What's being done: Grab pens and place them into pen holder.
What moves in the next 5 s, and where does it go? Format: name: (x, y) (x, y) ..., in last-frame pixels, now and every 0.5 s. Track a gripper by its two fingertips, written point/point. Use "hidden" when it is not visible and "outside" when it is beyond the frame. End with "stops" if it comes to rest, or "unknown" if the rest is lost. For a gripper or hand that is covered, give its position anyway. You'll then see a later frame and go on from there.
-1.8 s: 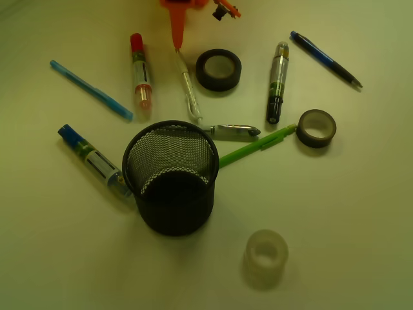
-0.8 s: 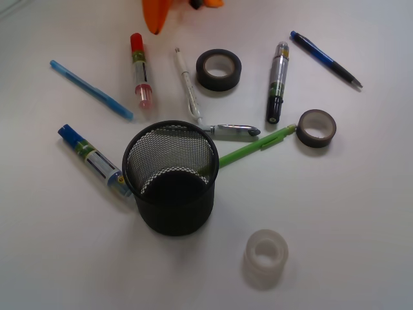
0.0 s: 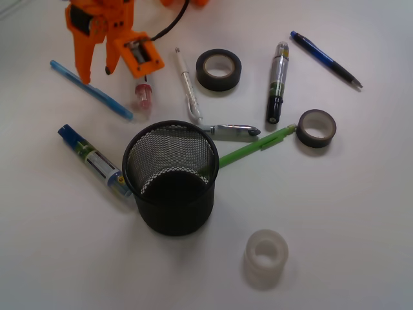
light blue pen: (92, 90) (92, 90) (92, 86) (65, 46) (74, 50) (121, 97) (167, 144) (163, 156) (179, 153) (195, 163) (195, 163)
orange robot gripper: (86, 84)/(109, 74) (93, 97)/(111, 86) (97, 98)/(108, 90) (61, 50)/(74, 50) (65, 48)/(81, 51) (111, 96)/(129, 98) (158, 143)/(176, 144) (133, 122)/(177, 126) (135, 83)/(184, 89) (157, 67)/(195, 67) (170, 84)/(199, 83)

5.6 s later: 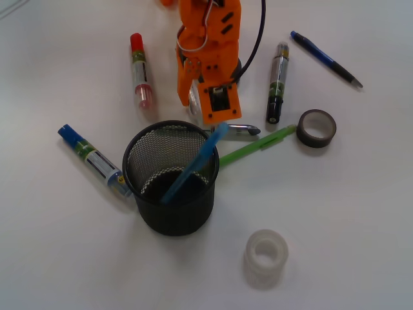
light blue pen: (195, 163) (195, 163) (195, 163) (195, 163) (195, 163) (194, 162) (189, 159) (186, 157) stops
white pen: (189, 87) (186, 86) (178, 80) (162, 57) (164, 88) (181, 149) (182, 162) (183, 169) stops
silver pen: (208, 130) (207, 127) (206, 122) (206, 121) (206, 121) (206, 121) (206, 121) (206, 121) (206, 121) (206, 121) (205, 131)
orange robot gripper: (185, 105)/(204, 102) (182, 106)/(199, 103) (171, 98)/(188, 96) (147, 57)/(174, 59) (148, 70)/(182, 72) (164, 124)/(197, 125) (146, 76)/(193, 87) (169, 40)/(206, 56) (194, 75)/(216, 77) (218, 109)/(225, 97) (235, 130)/(236, 112)

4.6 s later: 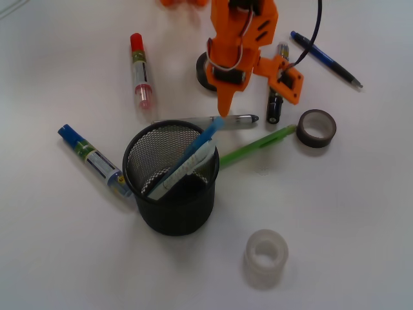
light blue pen: (186, 157) (186, 157) (186, 157) (186, 157) (186, 157) (186, 157) (186, 157) (188, 159) (192, 164) stops
white pen: (183, 169) (183, 169) (183, 169) (183, 169) (183, 169) (183, 169) (183, 169) (185, 171) (192, 175) stops
silver pen: (206, 121) (205, 134) (205, 135) (191, 116) (165, 48) (173, 61) (175, 111) (173, 156) (173, 189) stops
orange robot gripper: (223, 116)/(227, 101) (238, 133)/(238, 114) (238, 145)/(239, 127) (220, 129)/(223, 117) (189, 47)/(205, 44) (184, 34)/(210, 38) (180, 85)/(205, 88) (175, 111)/(205, 114) (170, 83)/(217, 92) (194, 57)/(235, 57) (237, 71)/(251, 59)

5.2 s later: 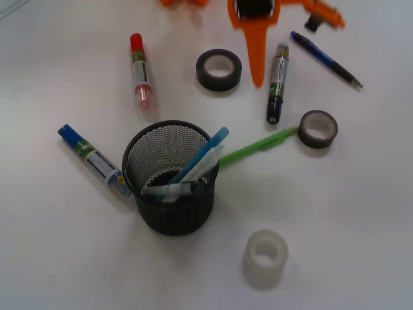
green mechanical pencil: (248, 151) (248, 151) (248, 151) (247, 150) (245, 146) (261, 105) (257, 63) (254, 68) (219, 98) (184, 163) (178, 179)
small dark tape roll: (318, 129) (318, 129) (318, 129) (318, 130) (323, 135) stops
orange robot gripper: (259, 87)/(257, 69) (250, 129)/(247, 107) (256, 147)/(250, 125) (255, 156)/(250, 137) (255, 150)/(254, 141) (267, 110)/(267, 101) (257, 63)/(266, 64) (240, 75)/(257, 80) (206, 106)/(222, 109) (182, 103)/(217, 109) (222, 85)/(254, 85)

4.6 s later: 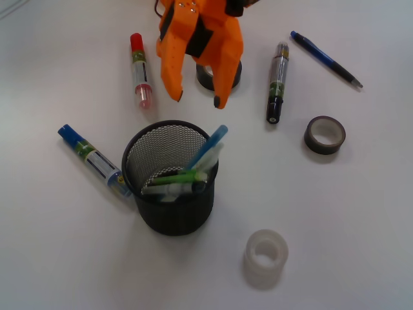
blue and black pen: (327, 59) (327, 59) (327, 59) (327, 59) (330, 59) (329, 54) (332, 38) (322, 28) (263, 52) (218, 103) (200, 140)
orange robot gripper: (178, 101)/(219, 108) (233, 81)/(263, 80) (288, 62)/(307, 52) (333, 49)/(343, 32) (334, 60)/(342, 48) (333, 65)/(339, 57) (336, 47)/(344, 39) (325, 29)/(339, 26) (260, 51)/(280, 53) (206, 95)/(233, 99) (186, 61)/(222, 76)

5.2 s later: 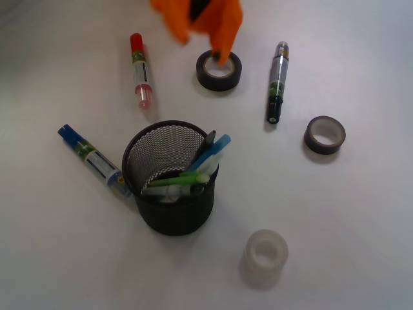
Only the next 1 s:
orange robot gripper: (184, 43)/(220, 64) (207, 37)/(210, 36) (177, 41)/(178, 40)

